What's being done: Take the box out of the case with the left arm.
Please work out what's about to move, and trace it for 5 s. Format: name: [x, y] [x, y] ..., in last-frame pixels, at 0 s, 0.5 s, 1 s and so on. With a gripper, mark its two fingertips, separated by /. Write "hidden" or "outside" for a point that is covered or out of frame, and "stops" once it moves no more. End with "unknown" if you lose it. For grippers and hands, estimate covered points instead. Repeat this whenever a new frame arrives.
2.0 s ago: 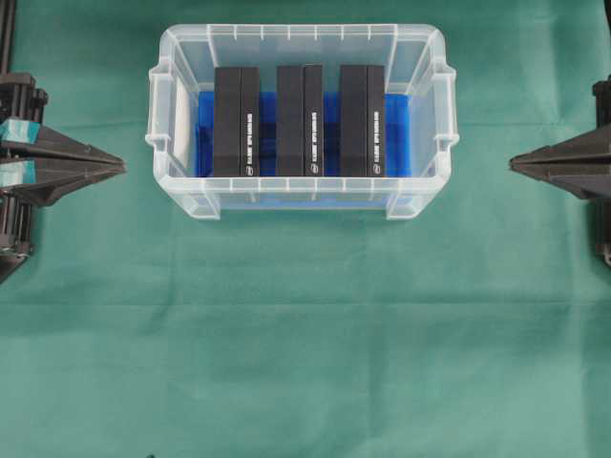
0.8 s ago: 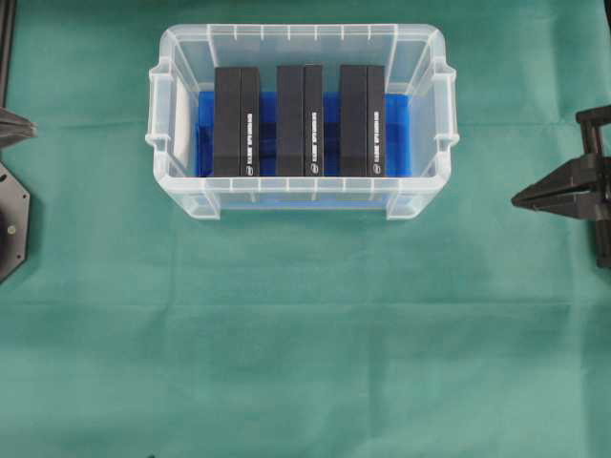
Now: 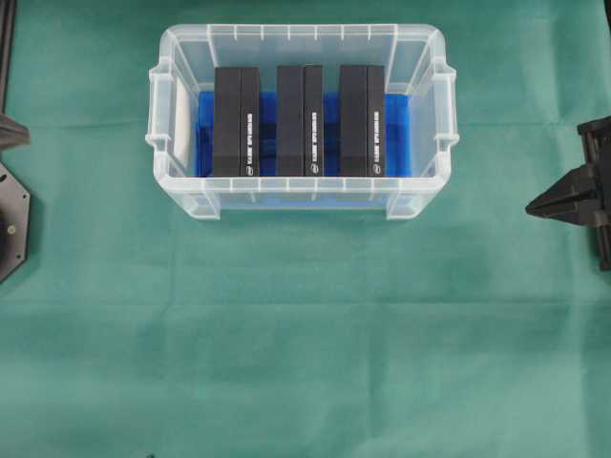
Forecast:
robot's left gripper: [14, 126]/[14, 128] [16, 164]/[16, 165] [16, 169]/[16, 170] [8, 178]/[9, 178] [9, 135]/[10, 135] [26, 69]/[27, 69] [12, 88]/[26, 90] outside/[52, 92] outside/[52, 95] outside/[64, 94] [102, 85]/[175, 93]
robot's right gripper: [542, 215]/[542, 213] [546, 218]/[545, 216] [549, 219]/[549, 217] [550, 219]/[550, 217] [551, 218]/[551, 216] [552, 218]/[552, 216] [552, 216]/[552, 214] [570, 216]/[570, 213] [576, 215]/[576, 213] stops

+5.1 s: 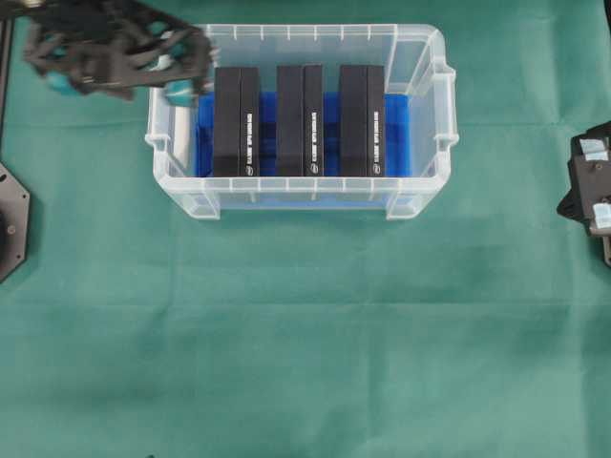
robot's left gripper: [124, 83]/[198, 91] [220, 89]/[293, 101] [272, 88]/[345, 100] [273, 90]/[346, 103] [270, 93]/[342, 104] [267, 92]/[339, 102] [263, 96]/[333, 105] [276, 104]/[343, 110] [275, 107]/[341, 111] [270, 121]/[334, 124] [271, 125]/[333, 127]

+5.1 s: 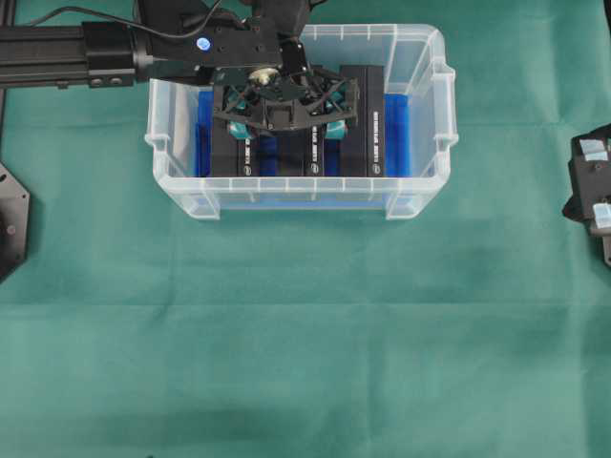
black camera box: [300, 127] [298, 123] [295, 119] [289, 110] [278, 95] [273, 89] [274, 97] [277, 155] [277, 251] [271, 278] [274, 286]
robot's left gripper: [272, 124]/[334, 125] [293, 120]/[333, 119] [278, 112]/[320, 113] [270, 85]/[318, 87] [250, 61]/[302, 61] [249, 64]/[302, 64] [250, 66]/[302, 67] [255, 103]/[309, 103] [252, 233]/[307, 235] [243, 266]/[298, 267] [257, 278]/[304, 280]

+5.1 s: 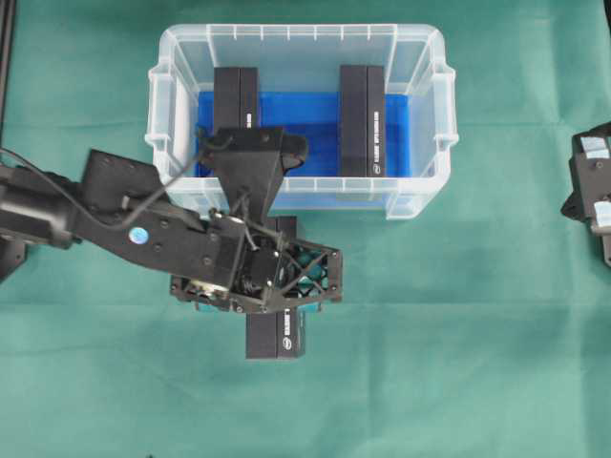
black camera box: [275, 287] [278, 297] [285, 297] [291, 297] stops
robot's left gripper: [256, 280]/[303, 281] [261, 292]/[303, 292] [271, 291]/[312, 290] [262, 296]/[326, 297] [261, 284]/[328, 285] [269, 272]/[339, 272] [225, 274]/[297, 277] [117, 276]/[188, 281] [81, 277]/[151, 284] [70, 271]/[139, 278] [41, 195]/[112, 195]

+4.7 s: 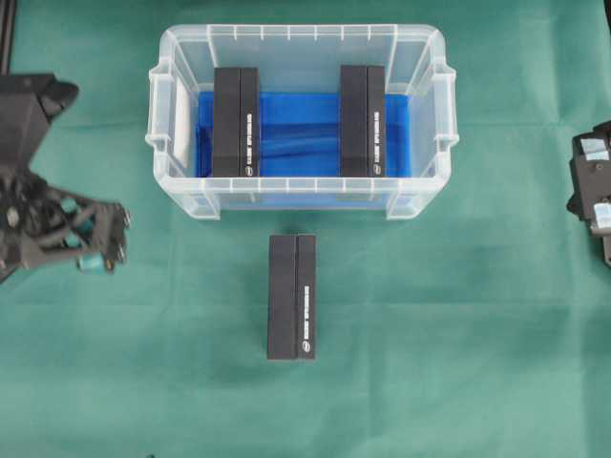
robot's left gripper: [59, 244]/[129, 247] [39, 166]/[109, 166] [33, 158]/[104, 157] [36, 158]/[107, 158] [89, 148]/[161, 151] [160, 113]/[233, 118] [188, 108]/[262, 112] stops

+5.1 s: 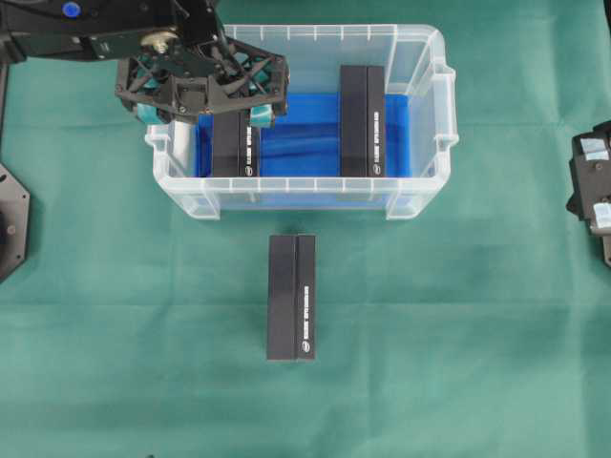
black camera box: [238, 129] [238, 129] [238, 129] [239, 129] [240, 130] [239, 130] [228, 124] [217, 118] stops
robot's left gripper: [193, 107]/[263, 110] [201, 113]/[267, 114] [208, 120]/[272, 122] [211, 123]/[272, 125] [225, 126]/[265, 126] [225, 130]/[266, 131] [222, 113]/[267, 114] [187, 92]/[237, 91] stops

